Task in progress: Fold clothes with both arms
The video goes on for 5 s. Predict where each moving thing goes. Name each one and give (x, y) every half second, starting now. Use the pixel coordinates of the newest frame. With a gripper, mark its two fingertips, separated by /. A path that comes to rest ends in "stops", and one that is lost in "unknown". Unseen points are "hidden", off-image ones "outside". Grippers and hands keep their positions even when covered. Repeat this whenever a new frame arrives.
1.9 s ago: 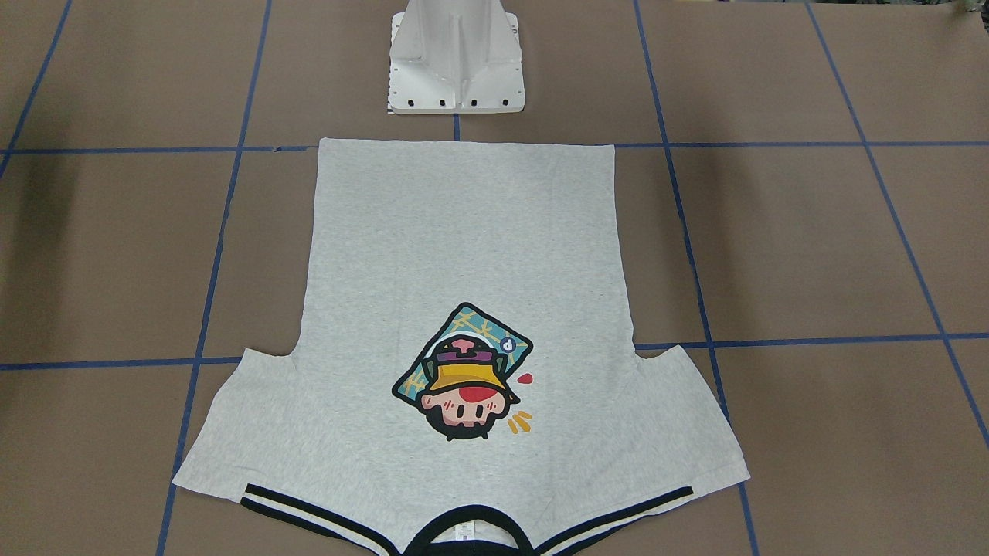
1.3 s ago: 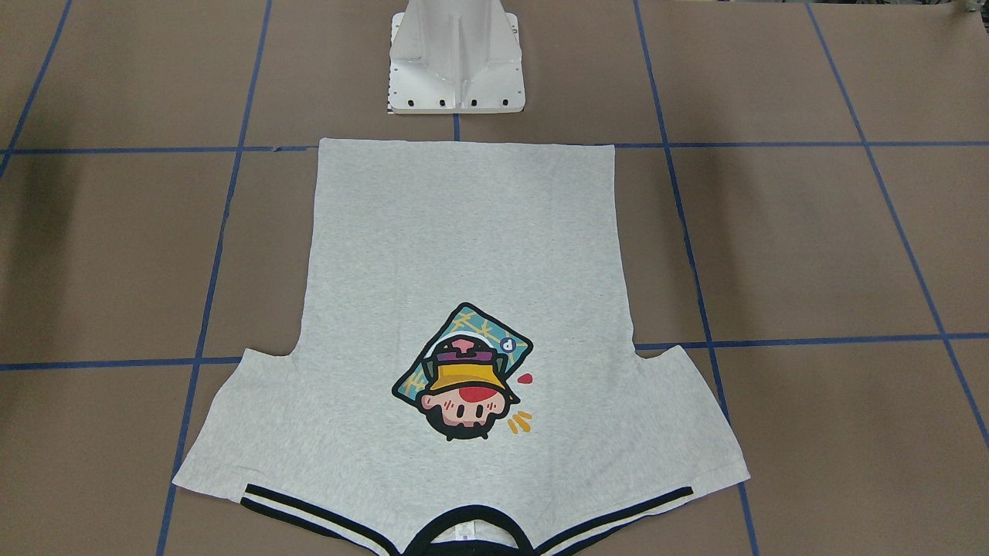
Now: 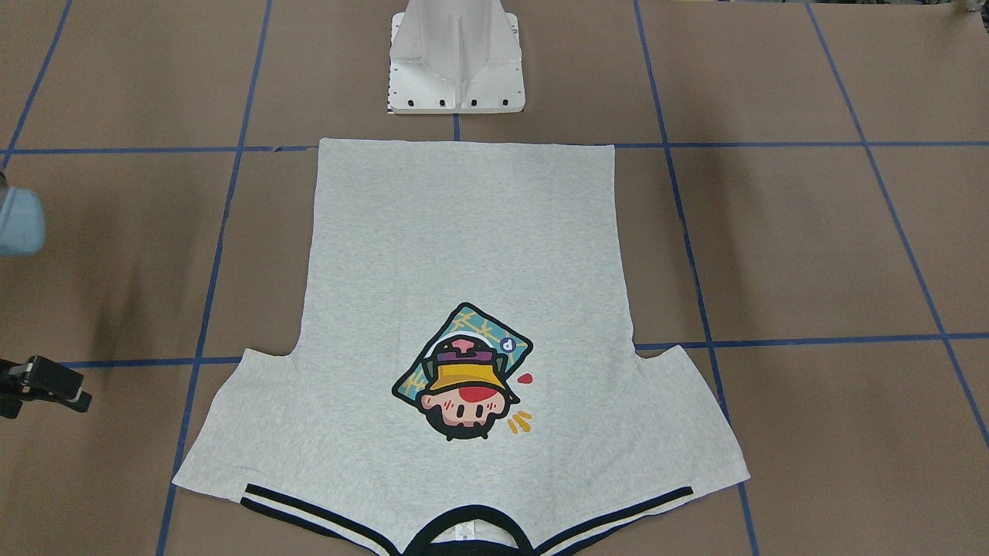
robot's right gripper: (84, 403)/(20, 409) (156, 451)/(91, 455) (191, 473)/(131, 473) (201, 480)/(148, 480) (195, 487)/(148, 486) (195, 487)/(153, 486) (197, 485)/(162, 484) (187, 485)/(184, 485) (213, 482)/(213, 482) (303, 472)/(303, 472) (351, 483)/(351, 483)

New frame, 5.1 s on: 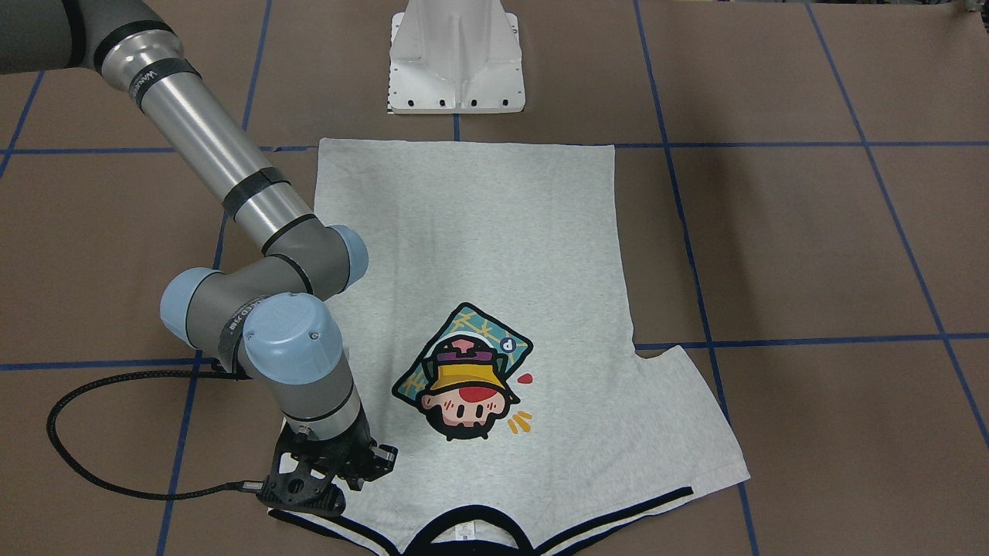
robot's left gripper: outside outside outside outside/(939, 276) (900, 364)/(846, 358) (816, 409)/(767, 412) (785, 447)/(746, 452) (768, 463)/(733, 468) (758, 464)/(729, 468) (746, 467)/(733, 469) (730, 471)/(730, 472)
robot's right gripper: (358, 484)/(358, 484) (357, 489)/(357, 489) (368, 494)/(340, 490) (370, 482)/(307, 474) (333, 439)/(272, 435) (307, 420)/(249, 416) (298, 417)/(240, 413) (296, 417)/(239, 413) (292, 419)/(234, 415) stops

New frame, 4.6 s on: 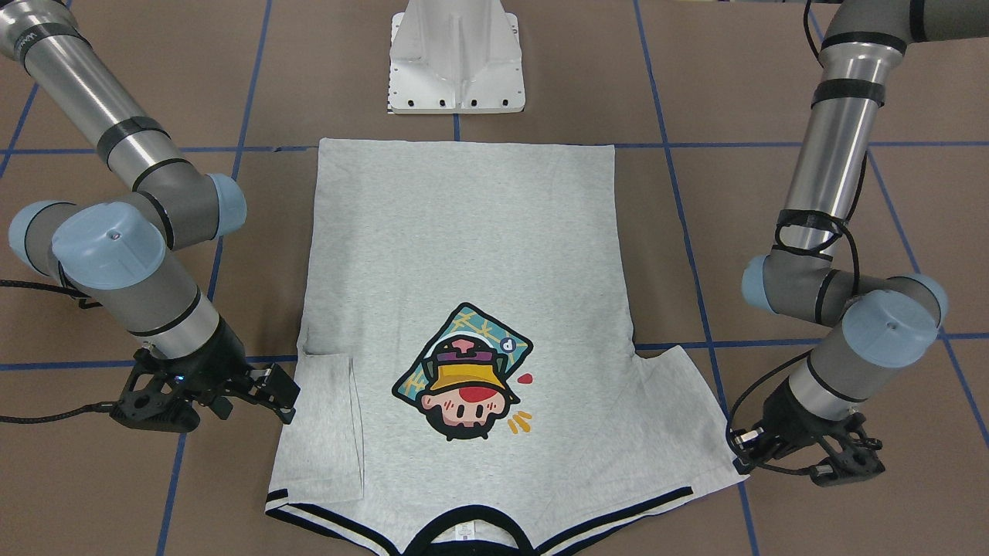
robot's left gripper: (743, 467)/(735, 468) (723, 474)/(723, 474) (663, 470)/(663, 470) (595, 465)/(594, 465) (589, 461)/(569, 464) (569, 424)/(541, 426) (577, 324)/(546, 320) (615, 264)/(584, 257) (628, 262)/(597, 256) stops
robot's right gripper: (290, 419)/(232, 415) (289, 420)/(231, 416) (290, 419)/(232, 415) (291, 419)/(233, 415) (289, 419)/(232, 415) (285, 398)/(229, 395) (306, 314)/(258, 304) (345, 202)/(305, 186) (353, 156)/(318, 138) (343, 151)/(311, 133) (341, 152)/(312, 135)

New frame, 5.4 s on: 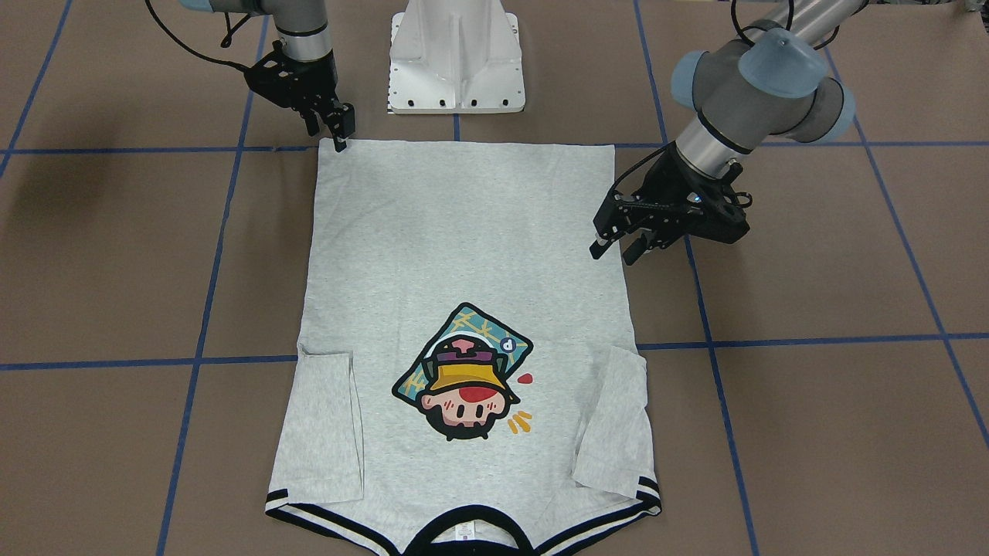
grey cartoon T-shirt: (465, 355) (465, 355) (465, 355) (465, 354) (464, 351) (463, 350) (462, 349) (462, 348) (462, 348) (459, 340) (451, 322)
robot's left gripper: (624, 262)/(593, 256) (622, 261)/(591, 256) (621, 261)/(591, 255) (605, 246)/(576, 241) (616, 188)/(580, 186) (620, 155)/(583, 157) (611, 146)/(579, 149) (609, 148)/(584, 151) (595, 149)/(594, 149) (587, 131)/(586, 131) (577, 108)/(576, 108)
robot's right gripper: (341, 151)/(315, 137) (339, 152)/(315, 139) (332, 149)/(324, 144) (330, 137)/(329, 137) (324, 133)/(323, 133) (322, 131)/(321, 131) (322, 131)/(321, 130) (322, 130)/(321, 129) (322, 130)/(322, 129) (319, 123)/(318, 123) (308, 106)/(307, 105)

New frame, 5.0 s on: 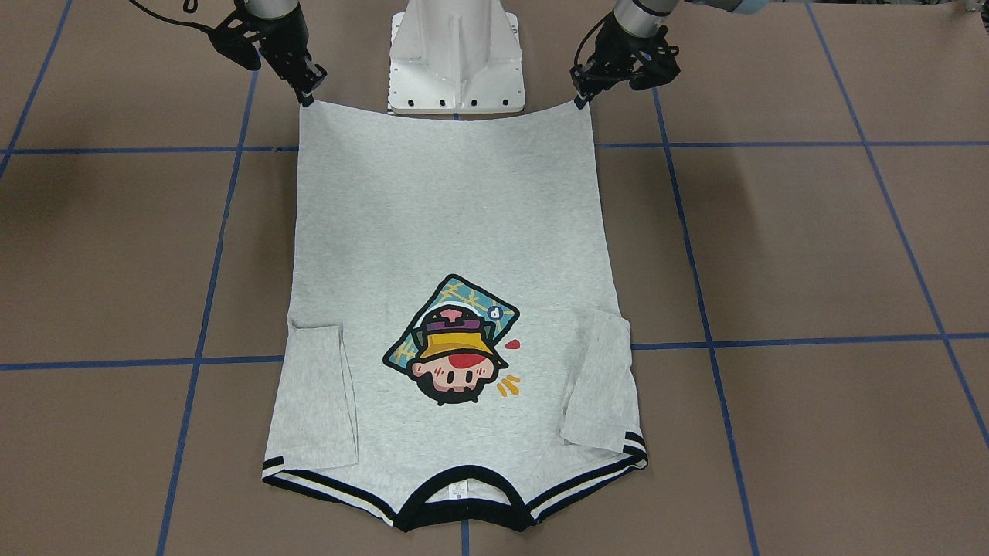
grey cartoon T-shirt: (451, 321) (451, 335) (451, 348) (451, 363) (451, 379) (451, 387) stops
robot's left gripper: (576, 107)/(575, 108) (571, 101)/(570, 102) (587, 161)/(585, 161) (612, 267)/(611, 267) (638, 346)/(636, 346) (639, 393)/(638, 394) (642, 414)/(641, 414) (643, 421)/(641, 421) (644, 422)/(643, 422) (663, 427)/(645, 431) (671, 431)/(646, 436)
robot's right gripper: (308, 105)/(307, 105) (304, 105)/(303, 105) (291, 161)/(290, 161) (277, 257)/(276, 257) (252, 348)/(251, 347) (255, 412)/(254, 412) (261, 433)/(260, 432) (264, 439)/(263, 438) (262, 448)/(261, 447) (275, 455)/(256, 442) (284, 413)/(258, 396)

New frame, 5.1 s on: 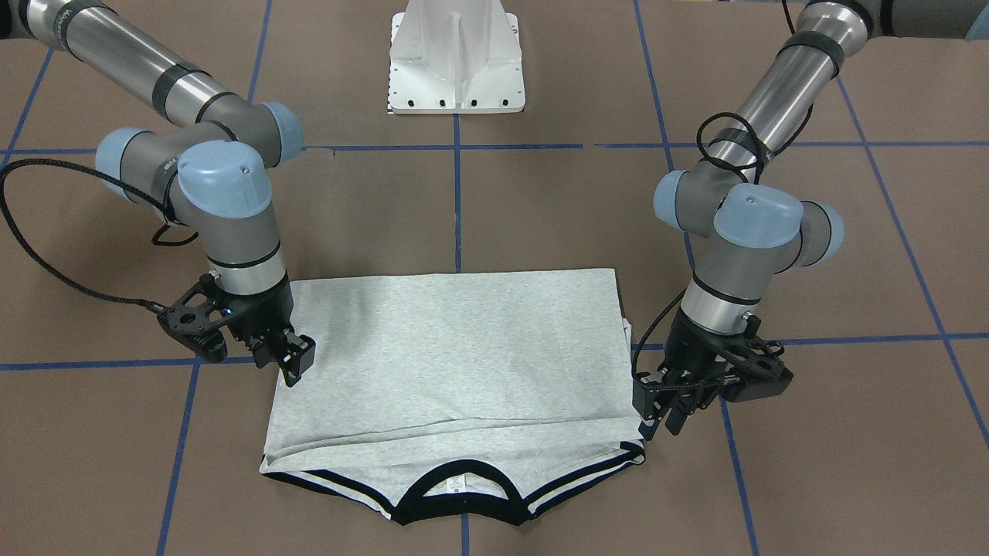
grey cartoon T-shirt: (451, 389) (451, 389) (451, 389) (451, 389) (452, 387) (442, 361) (403, 273) (363, 184) (354, 166) stops
robot's left gripper: (670, 431)/(646, 436) (671, 429)/(646, 433) (671, 428)/(647, 433) (672, 428)/(647, 432) (672, 428)/(647, 432) (669, 426)/(644, 430) (657, 409)/(632, 411) (620, 338)/(596, 336) (587, 266)/(565, 265) (554, 215)/(529, 220) (535, 193)/(511, 201)
robot's right gripper: (292, 385)/(266, 369) (311, 322)/(282, 305) (313, 306)/(286, 288) (307, 304)/(280, 286) (301, 297)/(293, 291) (292, 262)/(291, 261) (270, 145)/(269, 144) (304, 33)/(303, 33) (316, 55)/(294, 44) (323, 167)/(287, 145) (296, 219)/(257, 199)

